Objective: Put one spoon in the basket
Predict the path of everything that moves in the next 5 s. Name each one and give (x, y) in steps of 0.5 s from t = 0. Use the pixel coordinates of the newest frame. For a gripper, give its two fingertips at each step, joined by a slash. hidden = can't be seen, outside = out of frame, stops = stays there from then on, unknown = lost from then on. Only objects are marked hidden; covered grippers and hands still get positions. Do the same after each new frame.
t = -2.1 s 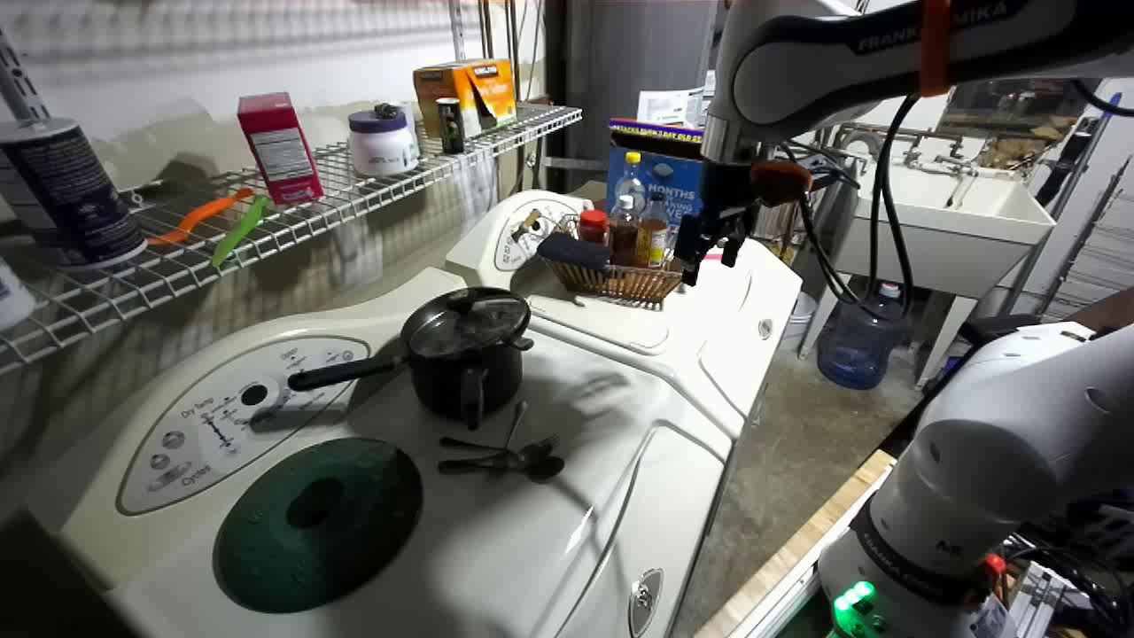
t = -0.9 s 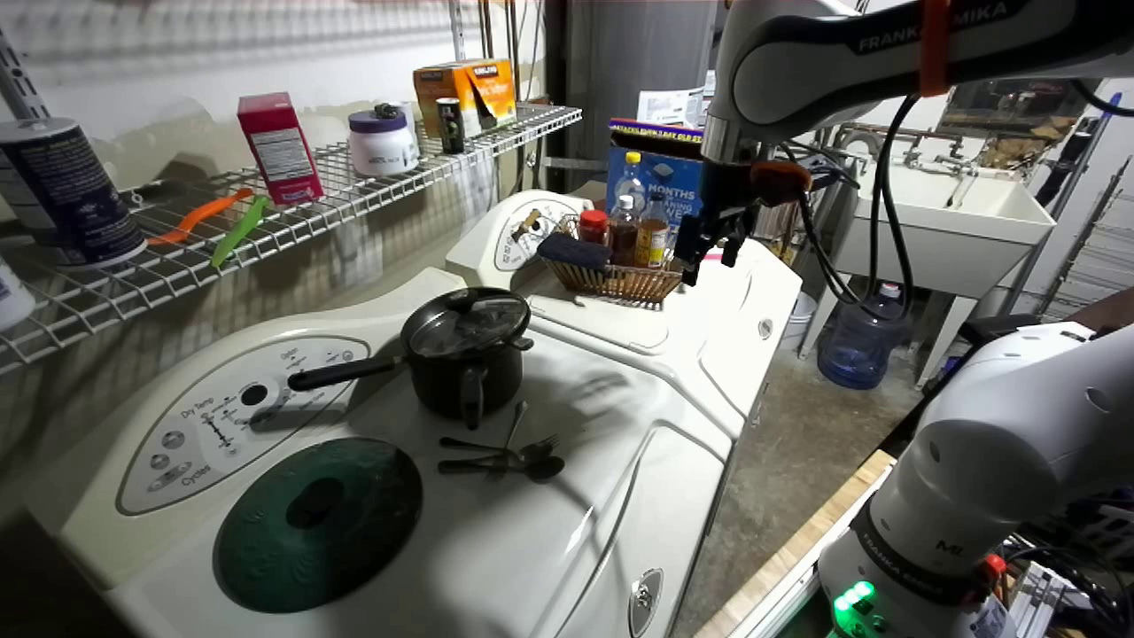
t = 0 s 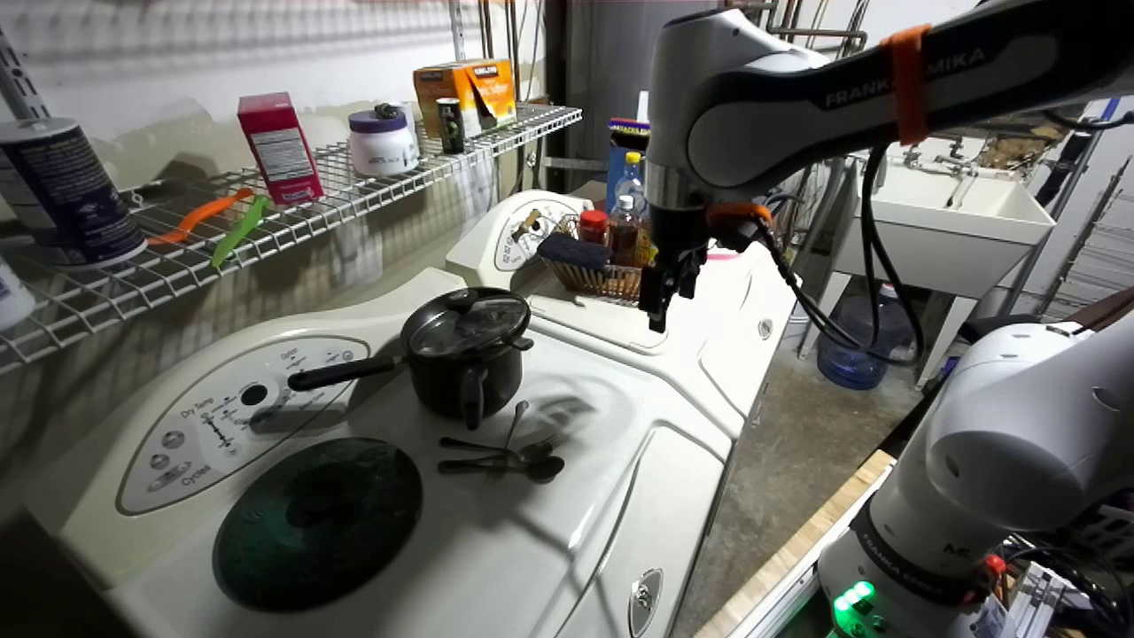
gripper: (687, 295)/(659, 326) (627, 345)/(618, 391) (621, 352)/(617, 398) (572, 374)/(583, 422) (551, 390)/(572, 434) (539, 403)/(563, 446) (538, 404)/(563, 446) (530, 369)/(538, 411) (535, 371)/(538, 410) (535, 397)/(543, 440) (520, 402)/(523, 445)

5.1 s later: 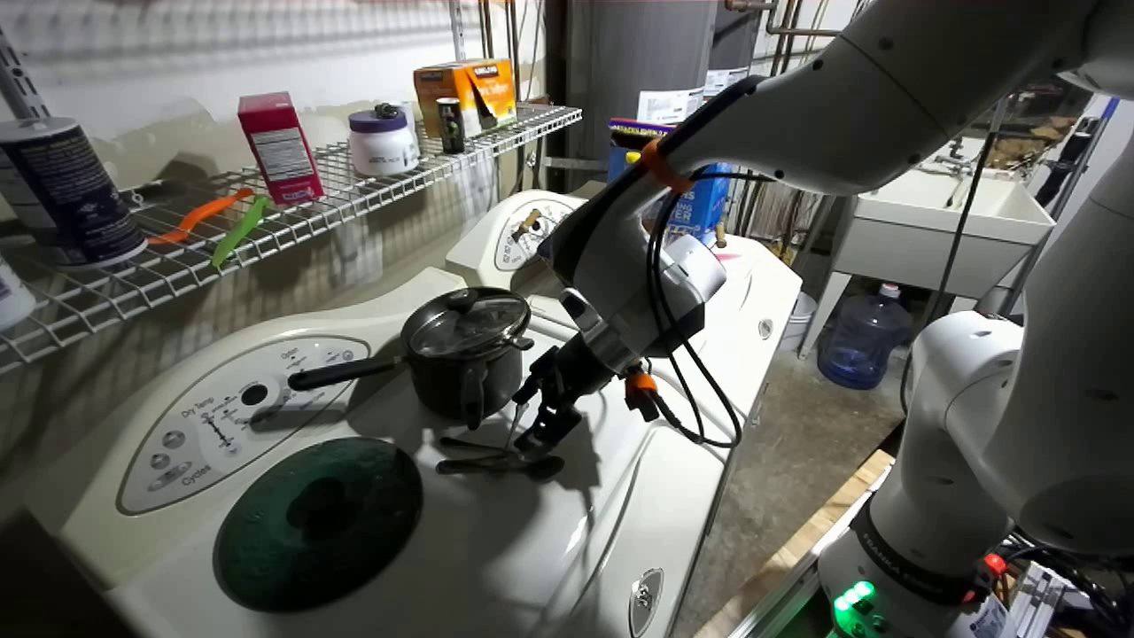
gripper: (518, 404)/(521, 446) (506, 425)/(506, 453) (496, 436)/(496, 451) (492, 445)/(492, 452) (488, 449)/(489, 462) (487, 449)/(488, 463) (481, 440)/(482, 459) (486, 445)/(486, 459) stops

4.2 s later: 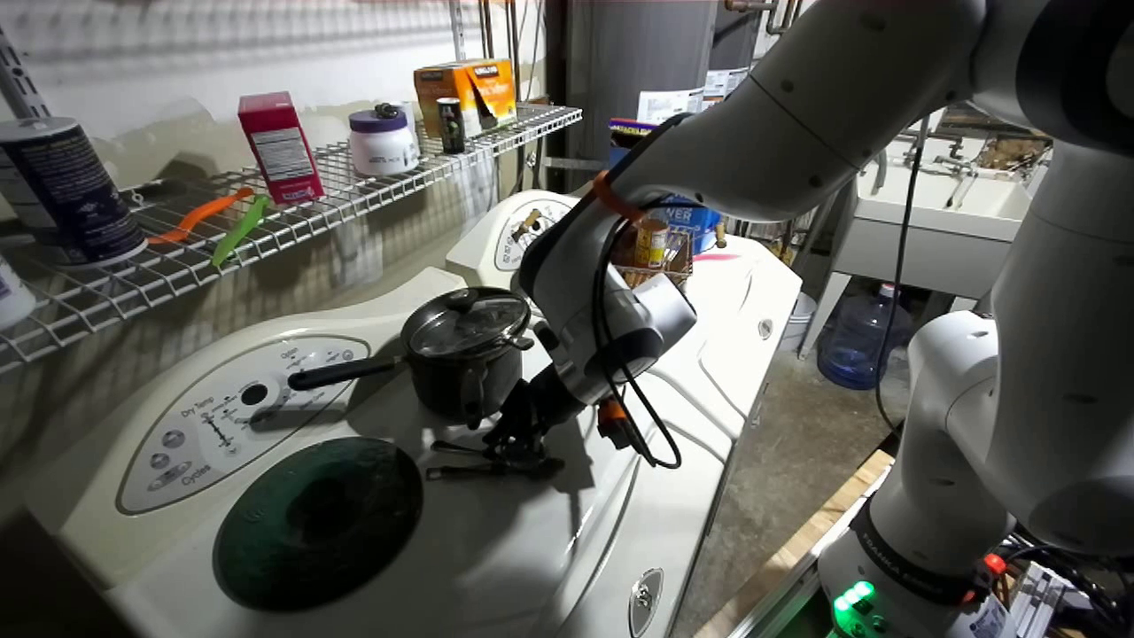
metal spoon: (489, 452) (489, 453) (489, 454) (490, 454) (504, 425) (531, 397) (568, 419) (578, 401) (587, 382) (595, 332) (602, 270)
gripper: (489, 444)/(489, 457) (491, 448)/(492, 460) (485, 452)/(485, 455) (489, 451)/(489, 454) (501, 425)/(500, 429) (522, 387)/(521, 389) (567, 424)/(566, 426) (577, 385)/(576, 387) (584, 374)/(582, 377) (590, 357)/(588, 359) (612, 288)/(610, 289)

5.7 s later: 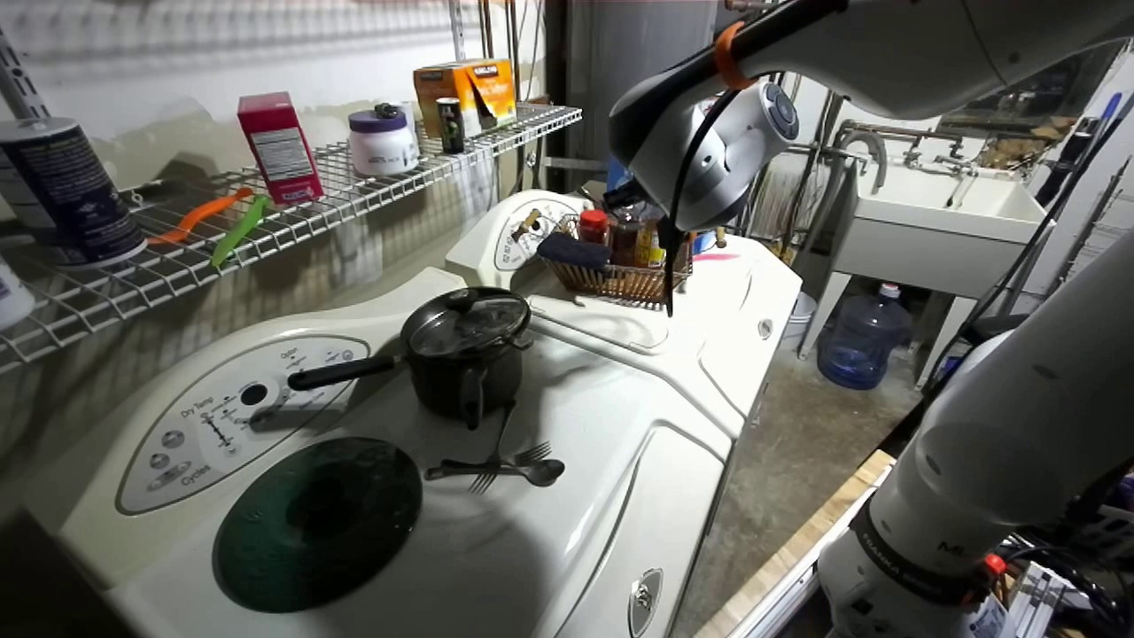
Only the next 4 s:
metal spoon: (608, 206) (601, 206) (592, 215) (583, 225) (579, 231) (576, 236) stops
gripper: (608, 206)/(605, 207) (615, 199)/(613, 200) (599, 220)/(597, 221) (583, 231)/(580, 232) (572, 237)/(570, 238) (576, 238)/(574, 239) (584, 240)/(571, 245) (596, 228)/(566, 240) (612, 230)/(582, 250)

